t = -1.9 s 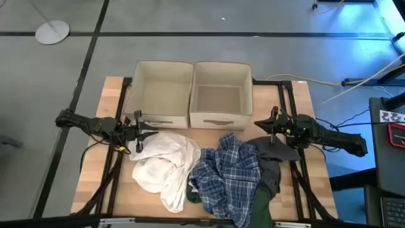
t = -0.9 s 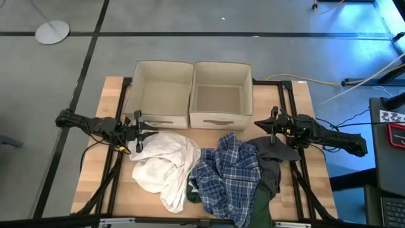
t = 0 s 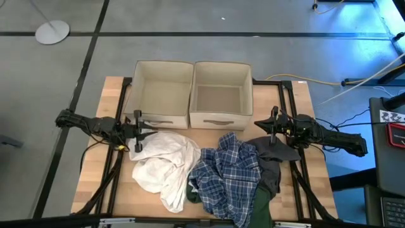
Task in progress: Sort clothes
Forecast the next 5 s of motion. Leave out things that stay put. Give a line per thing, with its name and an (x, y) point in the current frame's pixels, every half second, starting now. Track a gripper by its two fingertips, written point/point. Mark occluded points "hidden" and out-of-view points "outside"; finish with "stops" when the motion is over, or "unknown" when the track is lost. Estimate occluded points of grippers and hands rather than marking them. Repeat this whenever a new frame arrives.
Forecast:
robot's left gripper: (158, 130)/(158, 132) (152, 123)/(152, 125) (153, 117)/(153, 119) (176, 144)/(175, 146) (181, 161)/(181, 163) (182, 149)/(181, 157) (170, 149)/(171, 162) (171, 152)/(171, 164) (175, 157)/(174, 169) (174, 158)/(174, 167) (173, 162)/(173, 164)
robot's right gripper: (255, 123)/(255, 123) (255, 123)/(255, 123) (255, 122)/(255, 122) (255, 120)/(255, 120) (256, 117)/(256, 117) stops

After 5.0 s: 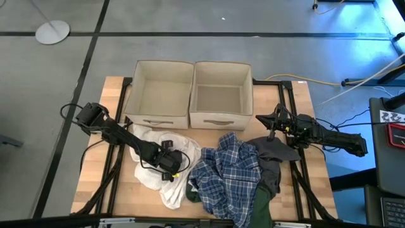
white garment: (166, 164) (165, 164) (168, 159) (174, 142) (180, 125) (174, 98) (158, 67) (157, 64) (156, 75) (165, 84) (165, 93)
robot's left gripper: (173, 162)/(173, 164) (172, 159)/(172, 161) (174, 150)/(174, 152) (178, 141)/(178, 142) (175, 116)/(176, 118) (162, 87)/(163, 89) (140, 57)/(142, 58) (146, 56)/(147, 58) (151, 66)/(153, 67) (162, 75)/(163, 77) (165, 88)/(166, 89)

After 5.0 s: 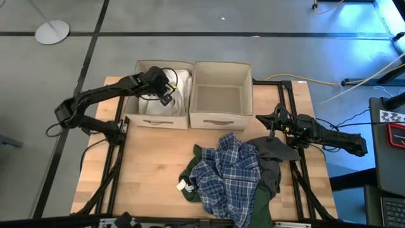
robot's left gripper: (165, 88)/(166, 89) (165, 93)/(166, 95) (161, 94)/(165, 97) (164, 83)/(169, 90) (172, 98)/(175, 107) (187, 139)/(186, 150) (198, 160)/(196, 171) (209, 169)/(204, 180) (219, 153)/(216, 163) (222, 160)/(219, 169) (222, 159)/(221, 165)

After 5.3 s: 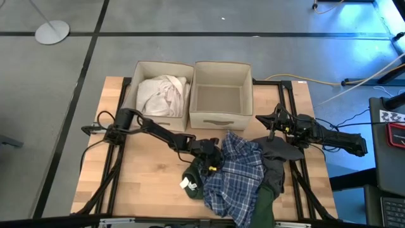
blue plaid shirt: (234, 177) (234, 176) (234, 175) (226, 156) (223, 131) (219, 115) (215, 104) (216, 115) (215, 117) stops
robot's left gripper: (223, 164)/(222, 164) (225, 164)/(225, 164) (224, 156)/(224, 156) (216, 125)/(216, 125) (206, 84)/(206, 84) (191, 43)/(191, 44) (218, 53)/(218, 54) (222, 74)/(223, 75) (214, 73)/(218, 80) (210, 77)/(212, 86) (203, 115)/(204, 127)

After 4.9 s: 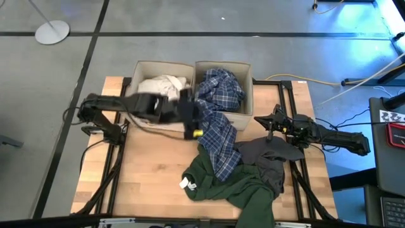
blue plaid shirt: (215, 118) (215, 118) (215, 118) (215, 118) (216, 118) (217, 117) (221, 108) (223, 97) (217, 92) stops
robot's left gripper: (205, 107)/(206, 118) (200, 137)/(198, 147) (202, 143)/(197, 149) (207, 140)/(202, 144) (213, 138)/(207, 141) (216, 137)/(215, 137) (226, 124)/(226, 124) (221, 77)/(221, 77) (209, 74)/(209, 74) (216, 77)/(216, 77) (219, 87)/(219, 87)

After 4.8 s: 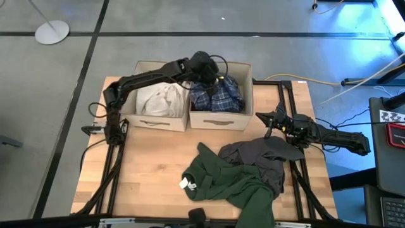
robot's left gripper: (218, 78)/(218, 78) (218, 96)/(218, 96) (217, 95)/(217, 96) (214, 88)/(216, 94) (198, 96)/(199, 104) (181, 116)/(183, 124) (179, 112)/(181, 120) (179, 115)/(181, 123) stops
robot's right gripper: (256, 114)/(256, 114) (256, 115)/(256, 115) (256, 115)/(256, 115) (256, 114)/(256, 114) (255, 119)/(255, 118) (269, 128)/(265, 118) (248, 129)/(245, 120) (232, 155)/(231, 144) (233, 191)/(231, 181) (232, 190)/(231, 181) (229, 183)/(228, 174)

